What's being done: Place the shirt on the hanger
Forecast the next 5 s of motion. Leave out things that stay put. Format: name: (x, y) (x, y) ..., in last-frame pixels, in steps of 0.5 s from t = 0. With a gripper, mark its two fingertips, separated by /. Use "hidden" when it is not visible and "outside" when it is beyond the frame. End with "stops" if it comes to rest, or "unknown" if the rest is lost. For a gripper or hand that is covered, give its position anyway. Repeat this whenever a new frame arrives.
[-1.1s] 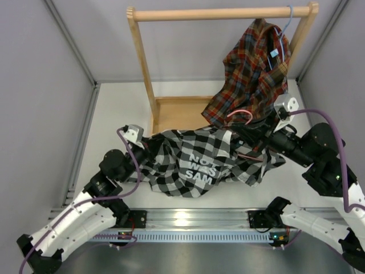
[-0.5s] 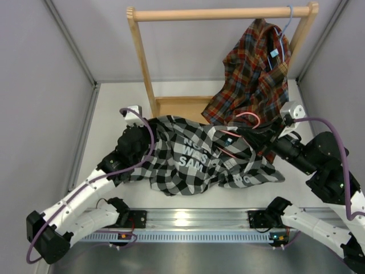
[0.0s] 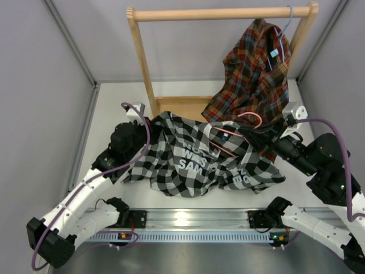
black and white checked shirt: (200, 156) (201, 161) (202, 166) (202, 167) (202, 168) (202, 170) (202, 173) (203, 177) (206, 174) (214, 157) (235, 122)
pink hanger: (237, 143) (235, 143) (233, 147) (231, 148) (229, 149) (226, 147) (224, 151) (221, 156) (226, 153) (239, 126) (261, 78)
robot's left gripper: (161, 126)/(162, 126) (167, 112)/(179, 125) (202, 125)/(197, 136) (208, 130)/(204, 144) (216, 143)/(215, 147) (213, 145)/(213, 146) (211, 150)/(210, 151) (208, 155)/(207, 156) (213, 133)/(205, 158) (175, 97)/(191, 118) (134, 96)/(157, 98)
robot's right gripper: (239, 127)/(239, 127) (234, 127)/(234, 126) (232, 132)/(233, 132) (229, 134)/(230, 134) (227, 136)/(227, 135) (229, 142)/(236, 130) (249, 168)/(258, 149) (236, 173)/(239, 158) (240, 163)/(241, 163) (249, 145)/(249, 144) (266, 100)/(267, 99)

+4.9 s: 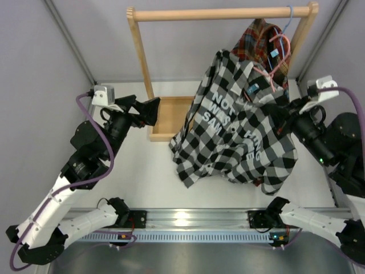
black and white checked shirt: (236, 124) (229, 108) (224, 103) (225, 101) (224, 107) stops
pink hanger: (264, 82) (243, 52) (242, 39) (239, 39) (235, 46) stops
robot's left gripper: (136, 96)/(159, 97) (128, 112)/(152, 113) (133, 142)/(153, 149) (133, 143)/(154, 149) (129, 143)/(150, 148) (119, 141)/(141, 142) (105, 141)/(127, 137) (106, 143)/(128, 138) (108, 143)/(129, 138) stops
robot's right gripper: (267, 104)/(268, 103) (239, 81)/(240, 80) (243, 56)/(244, 56) (231, 56)/(232, 56) (224, 65)/(225, 65) (215, 68)/(238, 71) (250, 110)/(275, 106) (267, 140)/(293, 139) (272, 142)/(299, 143) (275, 142)/(302, 144) (275, 142)/(302, 144)

